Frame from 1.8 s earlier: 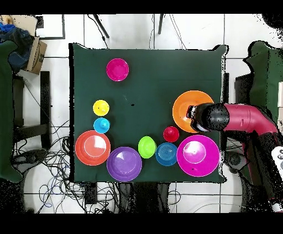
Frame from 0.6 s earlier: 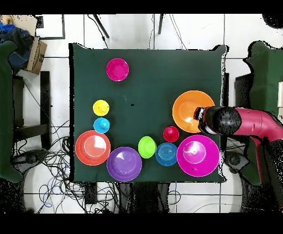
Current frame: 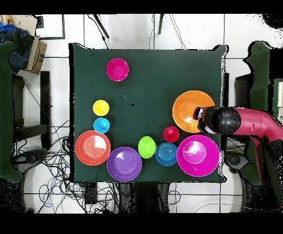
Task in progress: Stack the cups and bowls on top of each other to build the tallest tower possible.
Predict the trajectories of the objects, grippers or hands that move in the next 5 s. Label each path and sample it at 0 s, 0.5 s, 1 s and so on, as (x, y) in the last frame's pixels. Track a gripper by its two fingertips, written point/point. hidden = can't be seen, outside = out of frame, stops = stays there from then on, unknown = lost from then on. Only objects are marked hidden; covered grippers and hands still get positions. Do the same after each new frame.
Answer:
gripper: (199, 112)/(207, 115) (200, 112)/(208, 115) (202, 113)/(210, 116) (202, 114)/(210, 117) (200, 115)/(208, 118) (198, 116)/(206, 119) (198, 116)/(206, 119) (199, 116)/(207, 119) (202, 117)/(210, 120) stops

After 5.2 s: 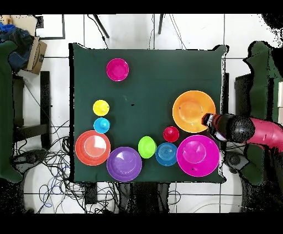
gripper: (205, 118)/(213, 122) (209, 120)/(216, 124) (209, 120)/(216, 124) (206, 121)/(213, 124) (202, 122)/(209, 126) (202, 123)/(210, 126) (200, 124)/(207, 128) (196, 125)/(204, 128) stops

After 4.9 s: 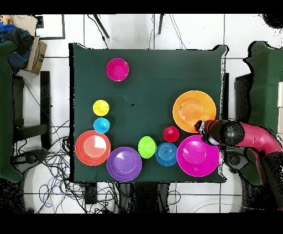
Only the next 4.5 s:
large orange bowl: (194, 112) (194, 112) (194, 112) (194, 112) (194, 112) (192, 113) (190, 111) (190, 111) (189, 111) (187, 109)
gripper: (197, 125)/(204, 127) (197, 125)/(204, 127) (197, 125)/(204, 127) (197, 124)/(204, 127) (197, 124)/(204, 127) (199, 124)/(203, 126) (201, 121)/(203, 121) (202, 120)/(203, 121) (206, 117)/(206, 117) (206, 111)/(206, 111)

